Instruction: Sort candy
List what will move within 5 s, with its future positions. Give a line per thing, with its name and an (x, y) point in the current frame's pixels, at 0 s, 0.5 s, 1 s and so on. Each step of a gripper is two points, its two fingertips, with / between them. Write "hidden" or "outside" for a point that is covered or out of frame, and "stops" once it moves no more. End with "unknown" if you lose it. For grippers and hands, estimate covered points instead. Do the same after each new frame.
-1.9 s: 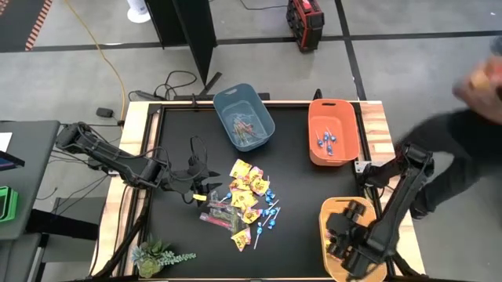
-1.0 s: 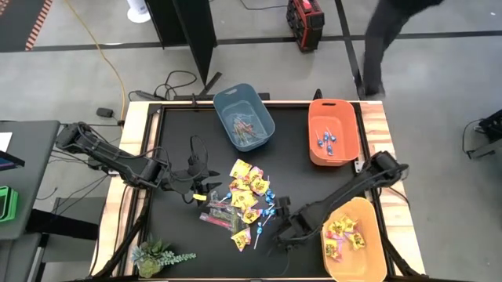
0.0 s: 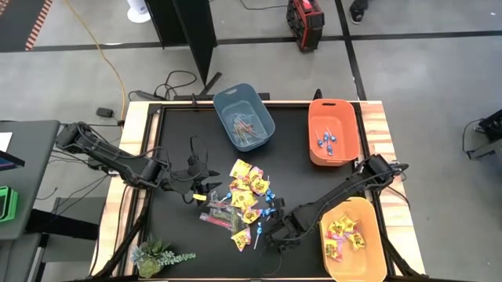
blue lollipop: hidden hidden hidden (271, 220) (264, 204) (285, 168) (322, 135) hidden hidden (326, 139) (326, 139)
robot's left gripper: (220, 175)/(222, 184) (220, 175)/(222, 184) (220, 175)/(222, 184) (220, 175)/(222, 184) (220, 175)/(222, 184) (220, 175)/(222, 184) (220, 175)/(222, 184) (220, 175)/(222, 183) (220, 192)/(220, 200) (220, 220)/(218, 228) (220, 221)/(219, 229)
robot's right gripper: (272, 230)/(271, 221) (273, 229)/(272, 220) (272, 226)/(272, 226) (273, 225)/(273, 225) (253, 220)/(253, 220) (283, 161)/(283, 161) (326, 135)/(327, 135) (323, 137)/(334, 130) (288, 160)/(296, 147) (288, 172)/(295, 158) (288, 172)/(295, 158)

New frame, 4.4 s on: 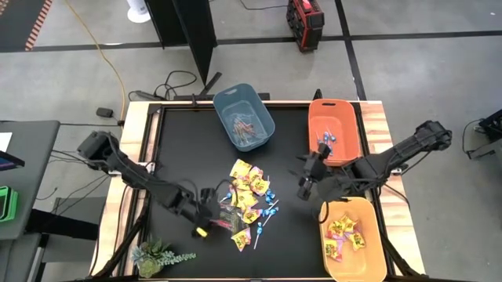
red candy stick in clear wrapper: (216, 221) (217, 221) (218, 221) (219, 222) (222, 218) (238, 141) (246, 134) (253, 128) stops
robot's left gripper: (220, 216)/(218, 224) (220, 222)/(219, 230) (219, 223)/(218, 228) (220, 228)/(220, 228) (227, 221)/(227, 222) (240, 140)/(240, 140) (243, 112)/(245, 114) (245, 123)/(250, 133) (230, 188)/(229, 198) (224, 210)/(224, 220) (223, 214)/(223, 221)

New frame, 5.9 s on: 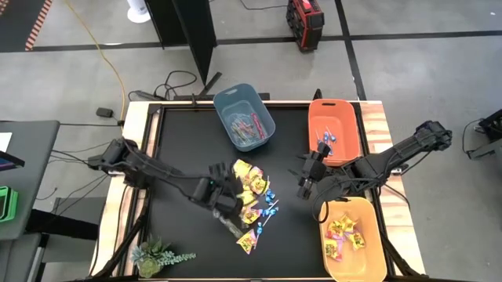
yellow and pink candy packet: (247, 241) (247, 241) (247, 241) (247, 241) (247, 241) (246, 241) (245, 239) (243, 238) (250, 248) (279, 242) (309, 235)
robot's left gripper: (233, 184)/(233, 185) (247, 135)/(247, 136) (241, 131)/(247, 142) (245, 175)/(247, 188) (236, 187)/(239, 199) (223, 183)/(227, 194) (223, 184)/(227, 194) (225, 183)/(230, 194) (247, 239)/(245, 254) (248, 255)/(243, 270) (232, 235)/(228, 251)
robot's right gripper: (288, 170)/(294, 156) (288, 170)/(294, 156) (288, 173)/(294, 159) (288, 182)/(293, 167) (265, 224)/(262, 208) (254, 251)/(248, 237) (252, 243)/(248, 235) (248, 239)/(248, 238) (252, 248)/(251, 248) (276, 239)/(276, 238) (314, 237)/(314, 236)

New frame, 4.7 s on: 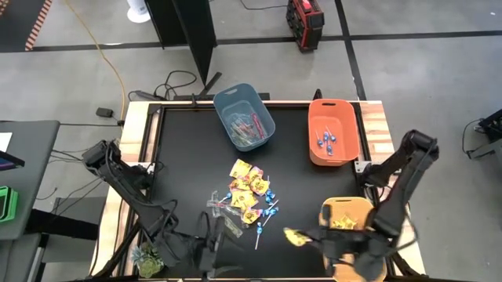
yellow and pink candy packet: (297, 237) (317, 234) (326, 230) (327, 226) (328, 223) (329, 223) (329, 223) (329, 223) hidden hidden hidden
yellow and pink candy packet: (251, 215) (251, 215) (251, 215) (251, 215) (251, 215) (251, 215) (250, 215) (248, 215) (254, 217) (262, 219) (271, 221)
robot's left gripper: (245, 252)/(241, 268) (231, 222)/(228, 237) (236, 203)/(235, 217) (239, 186)/(239, 199) (233, 179)/(233, 192) (225, 181)/(225, 194) stops
robot's right gripper: (297, 238)/(297, 237) (316, 241)/(316, 240) (340, 221)/(341, 220) (334, 219)/(340, 210) (300, 219)/(304, 206) (260, 230)/(259, 218) (252, 226)/(251, 216) (249, 220)/(249, 220) (250, 236)/(250, 236) (255, 249)/(255, 249) (266, 231)/(266, 231)

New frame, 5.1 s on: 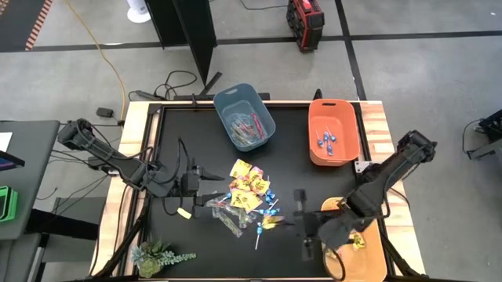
yellow and pink candy packet: (272, 222) (309, 225) (339, 228) hidden hidden (339, 225) stops
blue lollipop: (258, 234) (258, 234) (258, 234) (258, 234) (258, 234) (258, 234) (255, 233) (253, 233) (251, 236) (249, 240) (254, 217)
robot's right gripper: (276, 226)/(276, 226) (333, 216)/(333, 216) (344, 226)/(349, 217) (312, 228)/(317, 211) (272, 245)/(267, 229) (264, 238)/(257, 226) (261, 233)/(258, 226) (260, 234)/(257, 228) (257, 233)/(257, 232) (254, 234)/(254, 234) (260, 211)/(260, 211)

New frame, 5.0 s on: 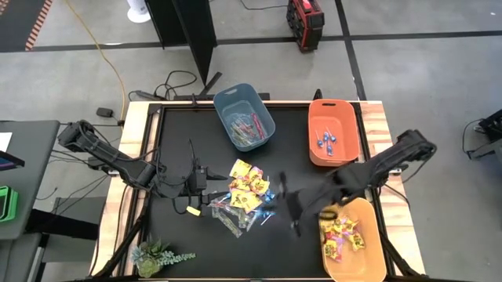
blue lollipop: (254, 217) (275, 170) (307, 135) (320, 129) (322, 136) (323, 141) stops
robot's left gripper: (228, 180)/(228, 193) (228, 180)/(228, 193) (228, 180)/(228, 193) (227, 181)/(227, 193) (226, 181)/(227, 193) (225, 204)/(223, 216) (231, 224)/(226, 234) (233, 219)/(229, 229) (235, 219)/(231, 229) (233, 216)/(229, 226) (231, 219)/(230, 222)
robot's right gripper: (260, 211)/(260, 211) (271, 177)/(271, 177) (319, 137)/(319, 137) (331, 137)/(333, 136) (326, 142)/(339, 136) (302, 162)/(312, 151) stops

